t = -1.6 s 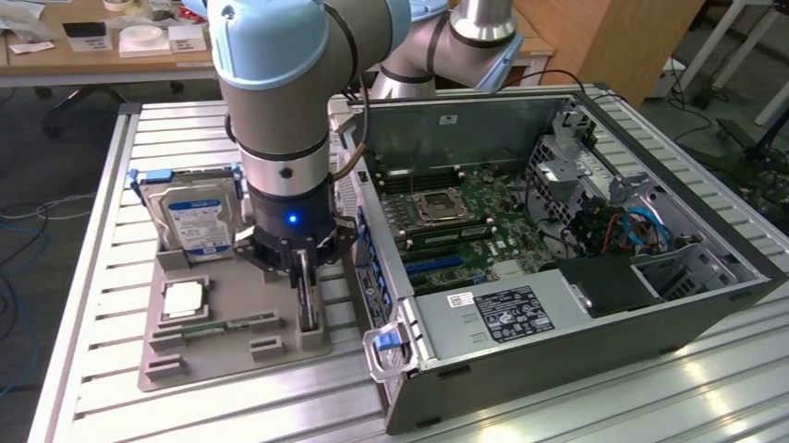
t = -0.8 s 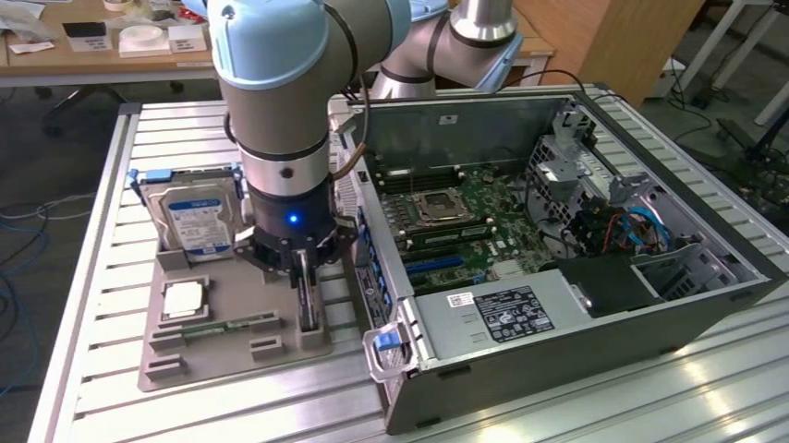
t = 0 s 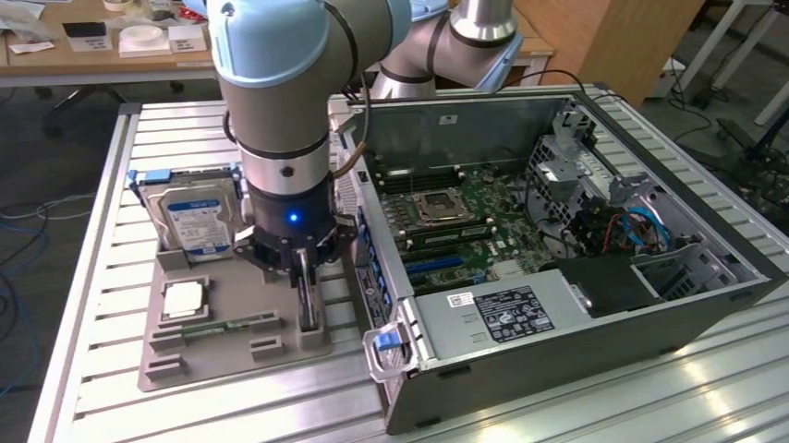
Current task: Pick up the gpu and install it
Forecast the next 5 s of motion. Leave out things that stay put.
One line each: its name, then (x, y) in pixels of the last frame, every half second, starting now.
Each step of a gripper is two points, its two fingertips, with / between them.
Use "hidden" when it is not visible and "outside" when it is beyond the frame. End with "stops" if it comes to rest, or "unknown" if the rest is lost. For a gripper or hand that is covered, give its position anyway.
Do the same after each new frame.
black graphics card: (306, 281) (305, 274) (304, 264) (302, 252) (301, 243) (301, 234) (300, 224) (299, 213) (298, 202) (298, 193) (297, 179)
gripper: (311, 279)/(297, 281) (311, 273)/(296, 275) (310, 265)/(295, 267) (309, 254)/(294, 256) (309, 245)/(293, 247) (308, 235)/(292, 237) (308, 226)/(291, 228) (307, 217)/(291, 219) (307, 207)/(290, 209) (307, 198)/(289, 200) (306, 184)/(288, 186)

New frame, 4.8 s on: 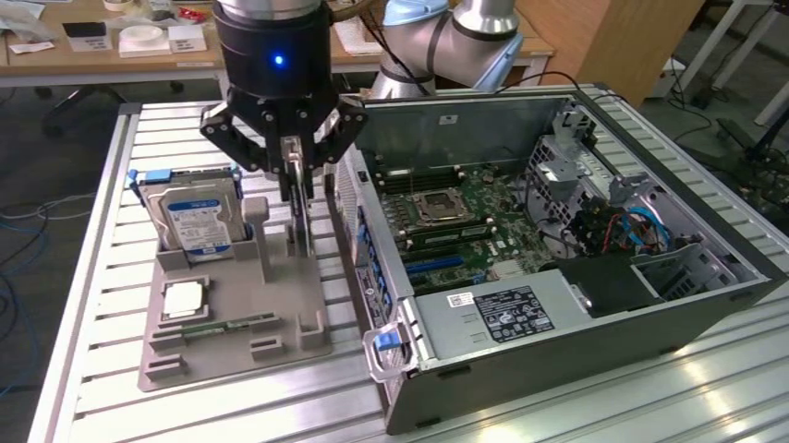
black graphics card: (297, 187) (296, 166) (295, 155) (295, 150) (295, 150) (295, 150) (304, 150) (313, 149) (321, 148) (330, 148) (342, 147)
gripper: (307, 193)/(289, 194) (306, 168)/(288, 170) (306, 163)/(287, 165) (306, 159)/(287, 161) (306, 159)/(287, 161) (306, 159)/(287, 161) (308, 159)/(289, 161) (314, 158)/(295, 160) (325, 157)/(306, 159) (337, 156)/(318, 158) (347, 155)/(329, 157)

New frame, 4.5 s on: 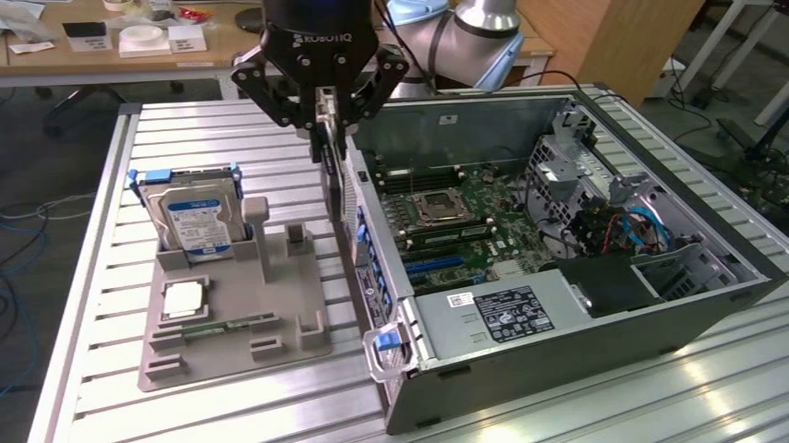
black graphics card: (330, 148) (342, 147) (354, 146) (366, 146) (379, 145) (393, 143) (405, 142) (417, 141) (429, 140) (441, 140) (453, 138)
gripper: (337, 156)/(318, 158) (347, 155)/(329, 157) (357, 154)/(340, 156) (370, 152)/(352, 154) (383, 151)/(366, 153) (396, 150)/(379, 151) (407, 149)/(391, 150) (419, 147)/(402, 149) (432, 146)/(415, 148) (444, 145)/(428, 147) (455, 144)/(440, 145)

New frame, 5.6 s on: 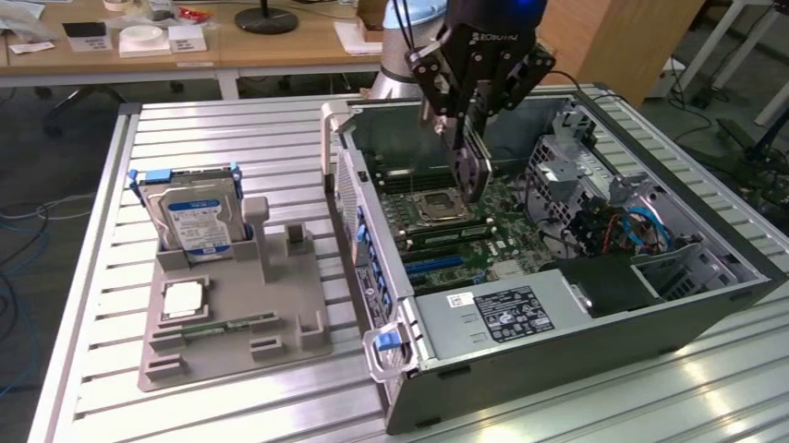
black graphics card: (465, 137) (476, 135) (485, 134) (493, 133) (501, 133) (507, 133) (512, 132) (526, 130) (542, 127) (558, 126) (570, 124)
gripper: (468, 142)/(453, 144) (479, 141)/(464, 143) (489, 140)/(474, 142) (498, 140)/(483, 141) (507, 139)/(492, 140) (511, 138)/(496, 140) (514, 138)/(500, 139) (533, 136)/(519, 137) (550, 134)/(536, 136) (567, 133)/(553, 134) (581, 131)/(568, 133)

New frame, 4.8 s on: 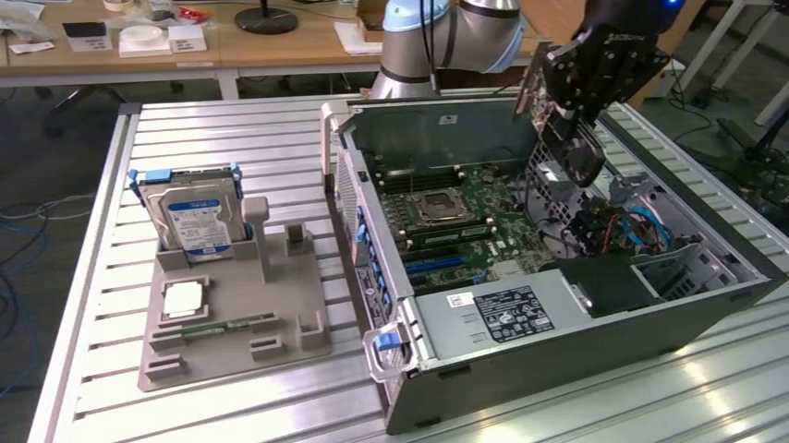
black graphics card: (567, 124) (573, 124) (578, 123) (583, 123) (587, 122) stops
gripper: (576, 132)/(563, 133) (585, 131)/(572, 132) (586, 131)/(573, 132) (591, 130)/(579, 132) (596, 130)/(583, 131) stops

